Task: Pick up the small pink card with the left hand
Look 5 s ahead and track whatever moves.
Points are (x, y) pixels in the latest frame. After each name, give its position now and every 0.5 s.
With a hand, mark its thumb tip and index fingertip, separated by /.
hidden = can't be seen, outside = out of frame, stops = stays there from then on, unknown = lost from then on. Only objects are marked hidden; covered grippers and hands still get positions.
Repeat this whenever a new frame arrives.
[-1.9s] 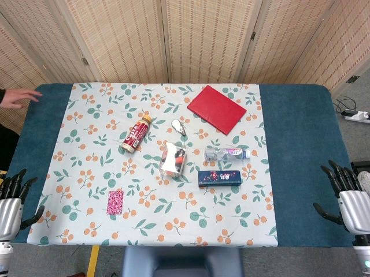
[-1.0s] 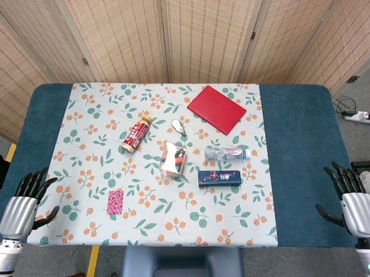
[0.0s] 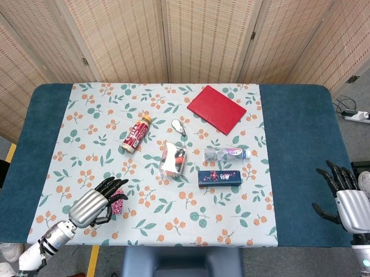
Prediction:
pink patterned card: (115, 203) (115, 203) (115, 203) (115, 203) (112, 202) (103, 202) (99, 202) (99, 202) (102, 201) stops
pink patterned card: (115, 203) (115, 203) (115, 203) (115, 203) (109, 202) (96, 202) (86, 203) (84, 204) (82, 204) (79, 205) (78, 205)
left robot hand: (110, 205)/(128, 199) (115, 208)/(128, 201) (116, 209)/(128, 203) (115, 208)/(125, 202) (108, 206)/(115, 200) (95, 205)/(102, 198) (84, 206)/(92, 198) (86, 209)/(94, 200) (83, 211)/(91, 203) (79, 212)/(88, 203) (93, 211)/(102, 202)

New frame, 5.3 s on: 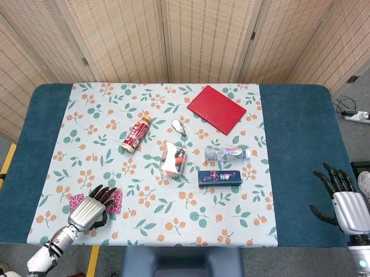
pink patterned card: (114, 202) (113, 202) (110, 204) (108, 205) (110, 205) (111, 205) (111, 205) (111, 205) (111, 205) (110, 205) (98, 199)
pink patterned card: (102, 200) (101, 200) (96, 200) (92, 199) stops
left robot hand: (104, 211)/(113, 202) (101, 211)/(110, 202) (94, 212)/(103, 203) (90, 212)/(99, 204) (92, 211)/(102, 202) (104, 216)/(110, 197) (114, 219)/(117, 193) (112, 218)/(116, 191) (109, 218)/(114, 192) (106, 217)/(113, 193) (94, 211)/(97, 188)

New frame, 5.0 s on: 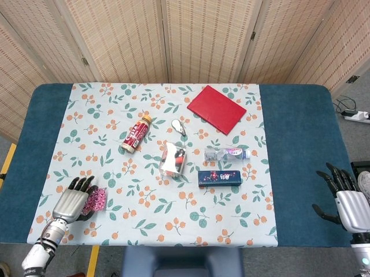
pink patterned card: (98, 199) (76, 204) (76, 206) (76, 206) (79, 205) (87, 198) stops
left robot hand: (94, 211)/(97, 188) (76, 216)/(73, 192) (75, 218)/(73, 194) (75, 219)/(74, 194) (77, 218)/(78, 190) (85, 213)/(90, 184) (88, 212)/(97, 184) (89, 210)/(99, 184) (91, 209)/(99, 183) (90, 207)/(98, 183) (89, 208)/(96, 183)

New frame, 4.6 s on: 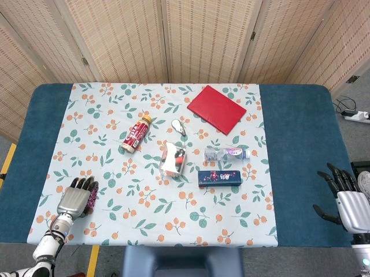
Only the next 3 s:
pink patterned card: (88, 197) (89, 197) (94, 192) (86, 197) (77, 204) stops
pink patterned card: (88, 197) (89, 196) (94, 192) (86, 197) (77, 204) stops
left robot hand: (90, 207)/(97, 183) (89, 208)/(96, 183) (94, 204)/(101, 178) (85, 209)/(91, 183) (76, 216)/(80, 189) (75, 219)/(78, 192) (76, 220)/(79, 192)

